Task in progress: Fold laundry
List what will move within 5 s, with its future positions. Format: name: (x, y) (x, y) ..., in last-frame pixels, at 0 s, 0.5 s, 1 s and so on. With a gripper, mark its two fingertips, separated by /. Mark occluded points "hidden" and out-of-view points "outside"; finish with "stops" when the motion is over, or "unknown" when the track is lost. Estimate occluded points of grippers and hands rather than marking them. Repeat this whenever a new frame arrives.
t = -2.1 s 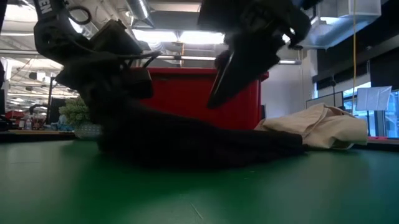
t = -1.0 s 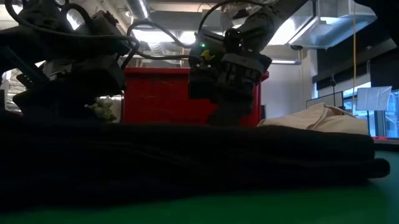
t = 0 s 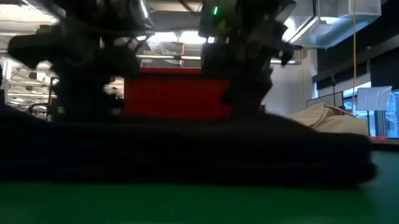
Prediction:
black folded garment: (178, 150) (182, 105) (187, 59) (191, 39) (192, 56) (193, 72) hidden hidden hidden hidden hidden
left gripper: (86, 137)/(92, 136) (111, 97)/(117, 96) (136, 58)/(141, 57) (153, 40)/(157, 39) (157, 55)/(161, 53) (161, 69)/(166, 67) (161, 64)/(164, 62) (161, 58)/(162, 57) (146, 42)/(147, 40) (132, 25)/(133, 23) (119, 20)/(120, 18)
right gripper: (240, 132)/(246, 133) (235, 94)/(240, 96) (230, 57)/(234, 58) (226, 40)/(230, 41) (225, 55)/(229, 56) (224, 69)/(228, 70) (224, 64)/(228, 65) (225, 59)/(228, 60) (244, 49)/(247, 51) (264, 39)/(266, 41) (288, 34)/(289, 36)

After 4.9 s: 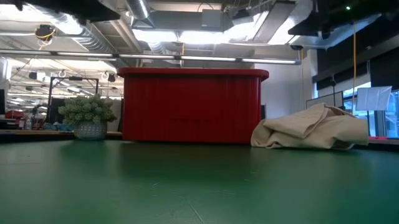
left gripper: (120, 18)/(121, 16) (114, 30)/(115, 27) (108, 42)/(109, 39) (109, 58)/(110, 56) (111, 65)/(112, 63) stops
right gripper: (287, 32)/(289, 34) (292, 45)/(293, 47) (296, 59)/(297, 61) (297, 74)/(298, 76) (297, 83)/(298, 85) (297, 85)/(299, 87) (300, 98)/(302, 101) (302, 102)/(303, 105) stops

